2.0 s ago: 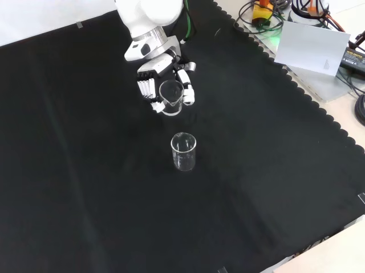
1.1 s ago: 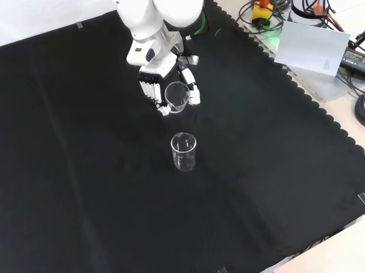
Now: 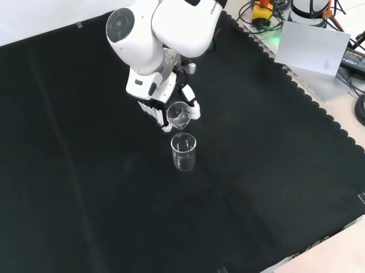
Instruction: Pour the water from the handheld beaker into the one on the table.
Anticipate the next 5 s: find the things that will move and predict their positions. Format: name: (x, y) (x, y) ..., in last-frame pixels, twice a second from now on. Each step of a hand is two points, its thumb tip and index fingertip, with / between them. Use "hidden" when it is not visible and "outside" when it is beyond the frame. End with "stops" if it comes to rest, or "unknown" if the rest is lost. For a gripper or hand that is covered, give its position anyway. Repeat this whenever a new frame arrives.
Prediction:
clear glass beaker: (178, 113) (178, 113) (179, 113) (181, 113) (184, 115) (184, 115) (184, 115) (183, 114) (183, 115) (185, 116) (187, 117)
white five-fingered robot hand: (195, 117)/(168, 129) (195, 117)/(168, 129) (195, 116)/(169, 129) (197, 115)/(171, 128) (200, 117)/(173, 130) (200, 117)/(173, 130) (200, 116)/(172, 129) (200, 116)/(172, 129) (199, 117)/(171, 130) (201, 118)/(173, 131) (202, 119)/(174, 132)

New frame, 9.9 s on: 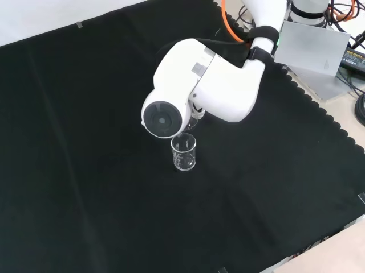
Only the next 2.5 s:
clear glass beaker: (184, 113) (185, 114) (182, 109) (182, 104) (179, 100) (176, 97)
white five-fingered robot hand: (199, 116)/(171, 128) (200, 117)/(171, 129) (198, 111)/(169, 123) (198, 106)/(169, 118) (196, 103)/(166, 113) (194, 101)/(164, 110)

